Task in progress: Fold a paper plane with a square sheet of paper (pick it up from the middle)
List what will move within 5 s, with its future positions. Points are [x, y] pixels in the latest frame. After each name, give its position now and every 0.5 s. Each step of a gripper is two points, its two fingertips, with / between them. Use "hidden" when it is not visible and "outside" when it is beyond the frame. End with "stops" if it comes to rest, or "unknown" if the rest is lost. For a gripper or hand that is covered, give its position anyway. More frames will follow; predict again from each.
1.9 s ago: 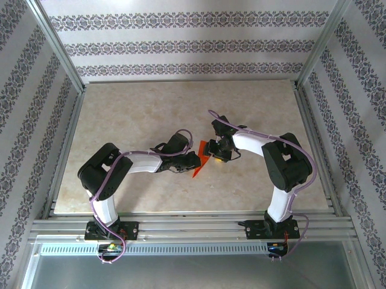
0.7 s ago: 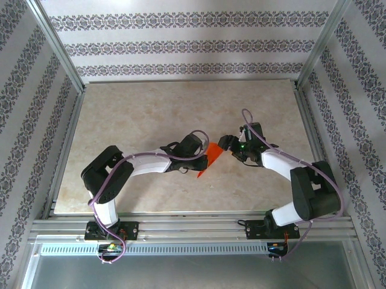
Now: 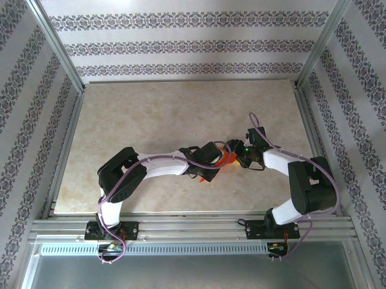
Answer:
orange folded paper plane: [220, 161] [219, 160] [193, 154] stops
robot's left gripper: [211, 173]/[212, 173] [210, 173]/[211, 174] [191, 162]/[191, 162] [192, 169]/[192, 169] [190, 166]/[191, 166] [191, 165]/[192, 165] [191, 165]/[192, 165] [191, 166]/[192, 165] [190, 165]/[193, 164] stops
robot's right gripper: [225, 149]/[234, 159] [227, 147]/[236, 157] [225, 141]/[235, 151] [213, 137]/[219, 143] [211, 142]/[220, 148] [202, 153]/[212, 156] [195, 154]/[207, 157] stops

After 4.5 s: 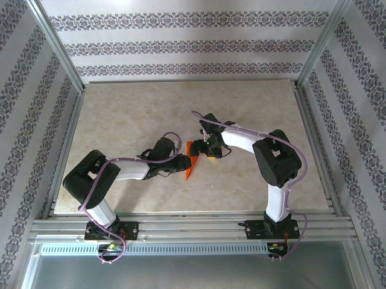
robot's right gripper: [194, 156]/[209, 157] [194, 156]/[210, 157] [194, 156]/[210, 157] [194, 156]/[210, 157] [195, 156]/[210, 158] [194, 156]/[211, 158] [194, 157]/[211, 158] [195, 156]/[211, 159] [196, 156]/[210, 158] [197, 153]/[208, 155] [192, 152]/[195, 153]

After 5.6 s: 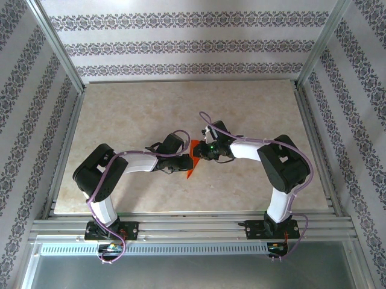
robot's left gripper: [190, 167]/[192, 166] [190, 167]/[192, 166] [189, 167]/[193, 167] [185, 166]/[191, 163] [187, 169]/[190, 168] [188, 170]/[189, 170] [183, 170]/[187, 168] [185, 172]/[188, 171] [187, 174]/[188, 174] [188, 175]/[189, 175] [184, 169]/[188, 168]

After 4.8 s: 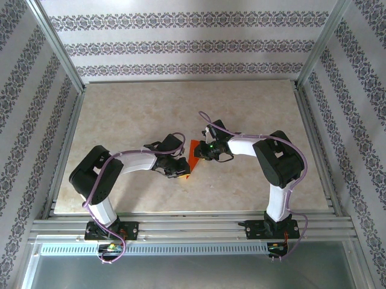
robot's left gripper: [186, 175]/[189, 174] [190, 165]/[192, 164] [192, 169]/[192, 169] [191, 171]/[192, 171] [190, 176]/[190, 175] [184, 180]/[184, 180] [192, 167]/[192, 167] [190, 168]/[191, 168] stops
robot's right gripper: [195, 156]/[197, 157] [195, 156]/[197, 157] [195, 156]/[197, 157] [195, 156]/[197, 157] [195, 156]/[197, 157] [195, 157]/[197, 157] [195, 156]/[197, 157] [194, 155]/[196, 156] [197, 153]/[198, 153] [197, 154]/[198, 154] [210, 139]/[210, 139]

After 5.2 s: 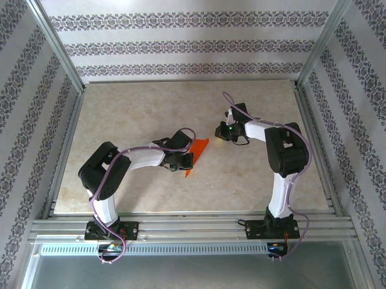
orange folded paper plane: [195, 153] [194, 154] [194, 155] [194, 155] [194, 155] [193, 152] [175, 143] [167, 143] [172, 148] [178, 154] [178, 154]
robot's left gripper: [190, 168]/[190, 168] [185, 163]/[190, 163] [145, 149]/[163, 143] [138, 155]/[156, 147] [140, 154]/[157, 147] [140, 154]/[157, 147] [140, 154]/[156, 146] [149, 154]/[164, 146] [167, 160]/[177, 154] [171, 155]/[182, 150] [169, 158]/[180, 152]
robot's right gripper: [216, 135]/[217, 135] [216, 136]/[221, 138] [197, 146]/[209, 149] [192, 151]/[204, 156] [197, 155]/[204, 159] [203, 156]/[203, 156] [180, 139]/[180, 139] [178, 147]/[178, 147] [185, 154]/[185, 154] stops

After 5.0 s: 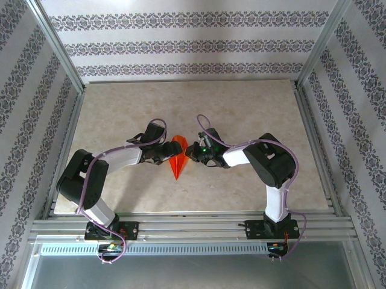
robot's left gripper: [169, 158]/[180, 152] [173, 160]/[183, 157] [176, 163]/[183, 162] [176, 161]/[181, 161] [173, 160]/[174, 160] stops
robot's right gripper: [185, 154]/[185, 154] [185, 154]/[185, 154] [185, 154]/[185, 154] [185, 154]/[186, 154] [195, 147]/[198, 149] [204, 143]/[207, 145] stops

